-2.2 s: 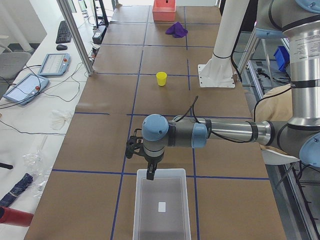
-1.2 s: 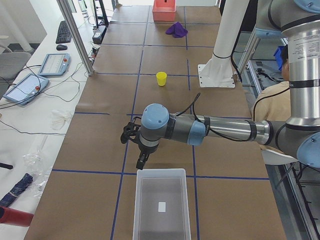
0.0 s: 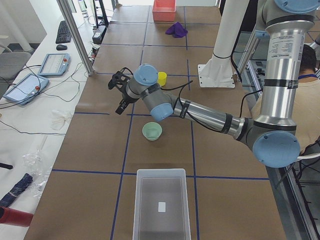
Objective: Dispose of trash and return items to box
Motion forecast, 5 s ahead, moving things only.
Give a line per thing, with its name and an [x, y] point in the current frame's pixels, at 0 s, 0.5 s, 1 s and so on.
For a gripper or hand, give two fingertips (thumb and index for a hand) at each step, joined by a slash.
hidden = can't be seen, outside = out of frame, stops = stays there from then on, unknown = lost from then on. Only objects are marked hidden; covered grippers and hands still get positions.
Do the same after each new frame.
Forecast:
robot's left gripper: [122, 103]/[130, 90] [141, 89]/[146, 76] [156, 81]/[155, 71] [160, 80]/[158, 74] [164, 82]/[163, 77] [166, 81]/[165, 78] [166, 81]/[165, 79] [165, 81]/[164, 78] [161, 81]/[161, 78] stops

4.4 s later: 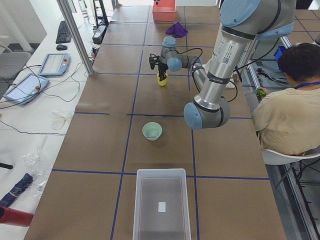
yellow cup: [162, 79] [162, 78] [161, 77] [159, 81] [151, 102] [143, 122] [141, 146] [157, 177] [162, 182] [168, 186] [169, 188]
robot's left gripper: [161, 81]/[160, 77] [161, 81]/[160, 78] [162, 80]/[162, 79] [155, 72]/[155, 72] [140, 79]/[140, 78] [130, 117]/[130, 117] [142, 162]/[142, 161] [153, 181]/[153, 181] [156, 191]/[157, 190] [165, 190]/[165, 190] [165, 192]/[170, 186]
robot's right gripper: [157, 5]/[155, 1] [157, 5]/[155, 2] [157, 5]/[155, 2] [157, 5]/[155, 2] [154, 6]/[151, 2] [155, 13]/[150, 10] [154, 15]/[149, 11] stops

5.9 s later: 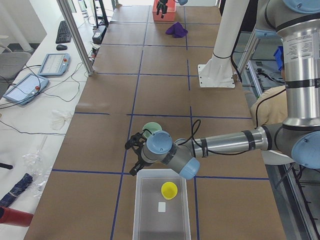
purple cloth: [177, 30] [177, 30] [177, 30] [177, 30] [170, 17] [162, 5] [162, 5] [162, 9] stops
robot's left gripper: [136, 172]/[148, 159] [124, 157]/[137, 145] [122, 152]/[136, 140] [121, 151]/[135, 140] [122, 151]/[135, 140] [122, 145]/[136, 133] [120, 139]/[132, 128] [122, 130]/[132, 118] [131, 122]/[138, 110] [144, 135]/[146, 124] [148, 144]/[150, 135]
robot's right gripper: [161, 19]/[157, 16] [173, 22]/[169, 18] [176, 27]/[172, 24] [176, 28]/[174, 27] [171, 20]/[171, 20] outside outside outside outside [158, 4]/[156, 0] [158, 5]/[156, 2]

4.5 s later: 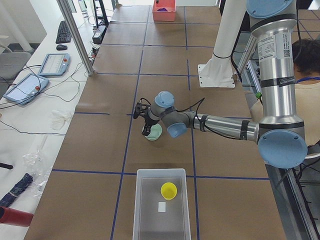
pale green bowl: [152, 131] [152, 131] [152, 131] [151, 132] [149, 134] [144, 147] [144, 172] [152, 202] [154, 216] [152, 221] [151, 226]
operator's hand: outside outside outside outside outside outside outside [287, 79]/[286, 71] [286, 80]/[285, 72] [283, 81]/[282, 75] [281, 82]/[280, 77]
robot's left gripper: [144, 135]/[147, 124] [148, 144]/[150, 135] [151, 143]/[151, 138] [152, 137]/[153, 136] [145, 138]/[146, 138] [133, 164]/[134, 163] [138, 195]/[138, 195] [147, 216]/[147, 216] [151, 226]/[151, 226] [151, 224]/[151, 223] [145, 220]/[150, 210]

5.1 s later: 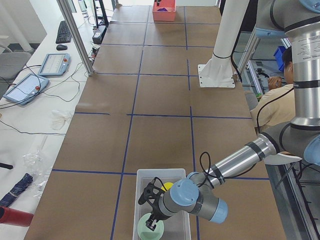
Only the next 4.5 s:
robot's left gripper: [143, 217]/[148, 208] [133, 182]/[142, 165] [150, 173]/[155, 154] [157, 182]/[161, 164] [157, 181]/[160, 163] [154, 175]/[157, 156] [152, 173]/[156, 155] [154, 175]/[158, 157] [158, 175]/[163, 157] [159, 175]/[163, 157]
robot's right gripper: [158, 6]/[156, 3] [158, 7]/[156, 3] [160, 7]/[158, 3] [165, 5]/[163, 1] [170, 4]/outside [172, 7]/[170, 3] [170, 5]/[169, 2] [169, 3]/[168, 0] stops

